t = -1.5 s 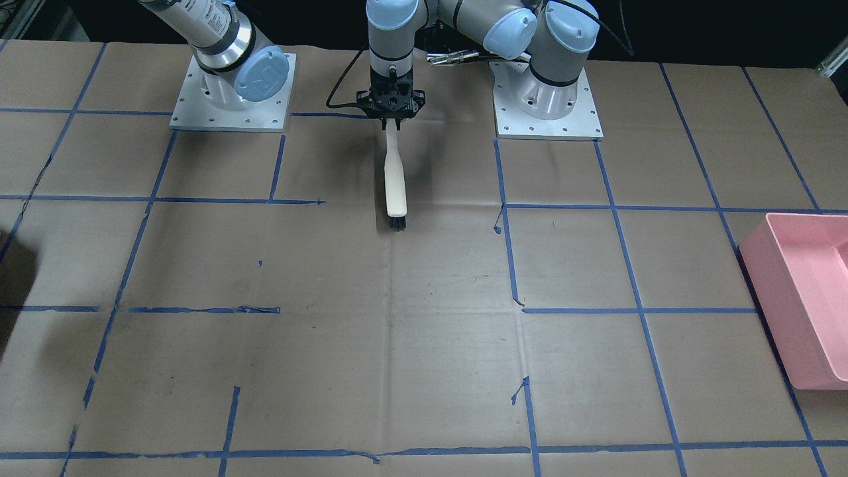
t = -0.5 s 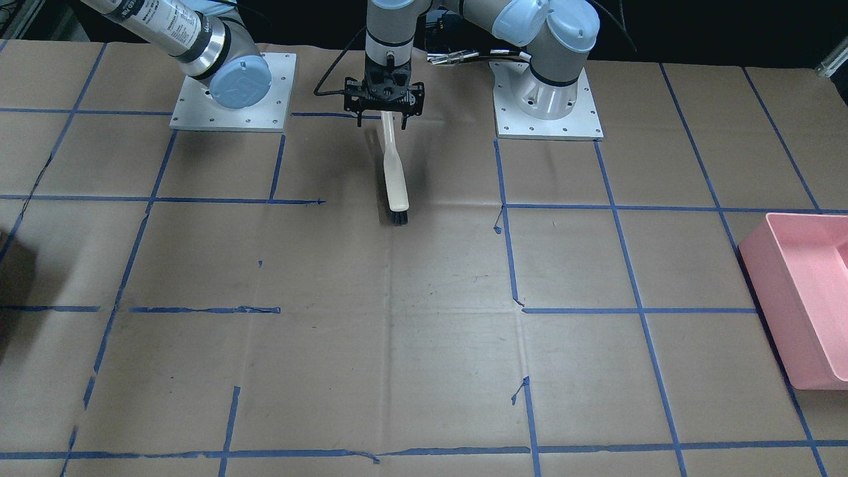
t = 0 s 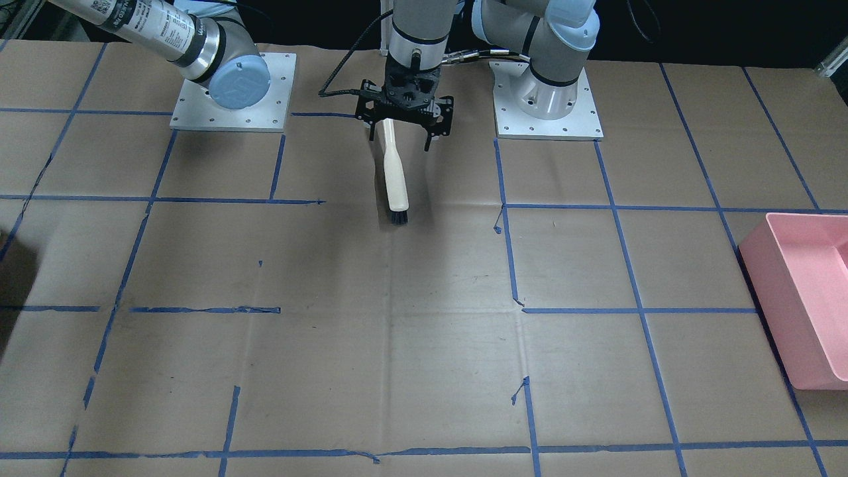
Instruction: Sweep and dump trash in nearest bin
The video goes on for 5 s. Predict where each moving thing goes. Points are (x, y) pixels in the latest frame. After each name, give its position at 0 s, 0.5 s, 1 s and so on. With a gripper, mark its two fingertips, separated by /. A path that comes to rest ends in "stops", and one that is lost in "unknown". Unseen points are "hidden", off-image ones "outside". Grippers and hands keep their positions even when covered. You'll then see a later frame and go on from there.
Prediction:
robot's left gripper: (444, 156)/(392, 146) (541, 163)/(481, 154) (594, 150)/(531, 145) (582, 147)/(520, 141) (577, 154)/(515, 145) (581, 151)/(517, 143) (584, 151)/(519, 143) (583, 153)/(519, 146) (585, 155)/(522, 148) stops

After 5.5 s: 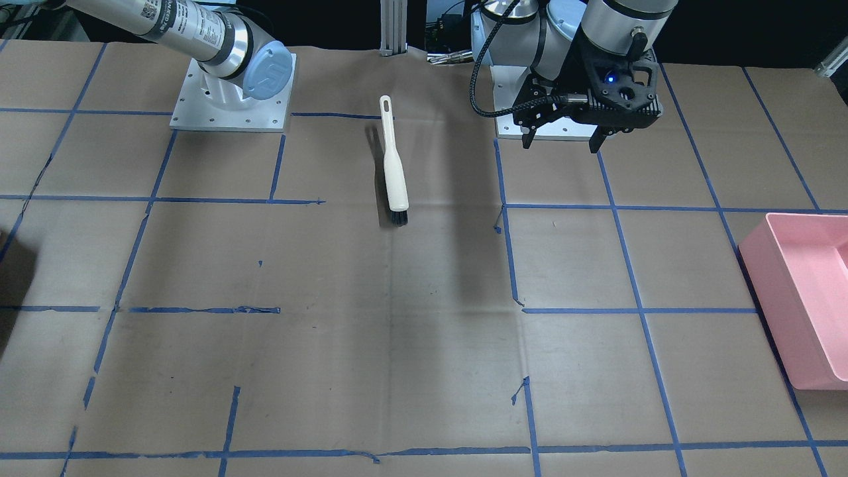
white plastic dustpan: hidden hidden hidden (0, 148) (53, 190) (126, 248) (198, 306) (293, 335) (381, 362) (384, 366) (387, 371)
robot's right gripper: outside outside outside outside outside (35, 195)/(7, 205) (185, 218)/(161, 224) (320, 260)/(299, 263) (388, 287)/(368, 290) (402, 291)/(384, 292) (400, 304)/(382, 305)

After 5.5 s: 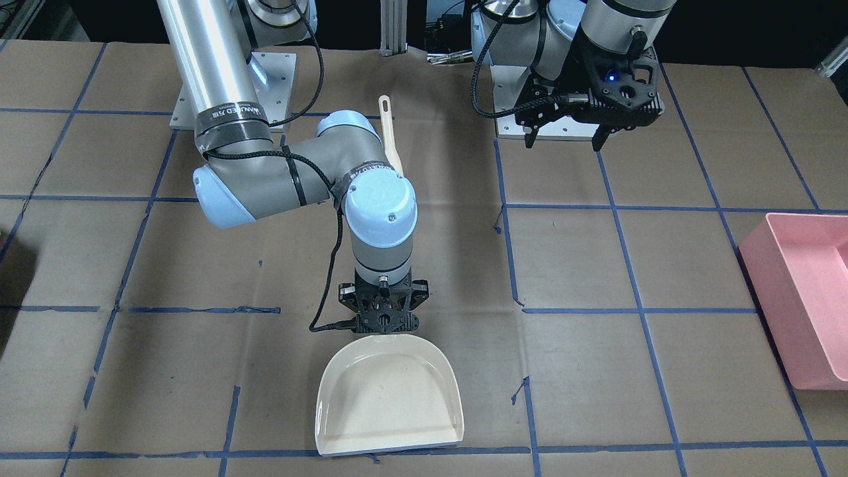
robot's right gripper: (394, 312)/(376, 313) (395, 314)/(377, 315) (401, 317)/(366, 319) (396, 311)/(340, 313) (323, 270)/(261, 272) (235, 198)/(168, 200) (224, 149)/(157, 150) (222, 146)/(154, 147) (222, 159)/(154, 160) (222, 169)/(154, 171) (220, 169)/(152, 170)

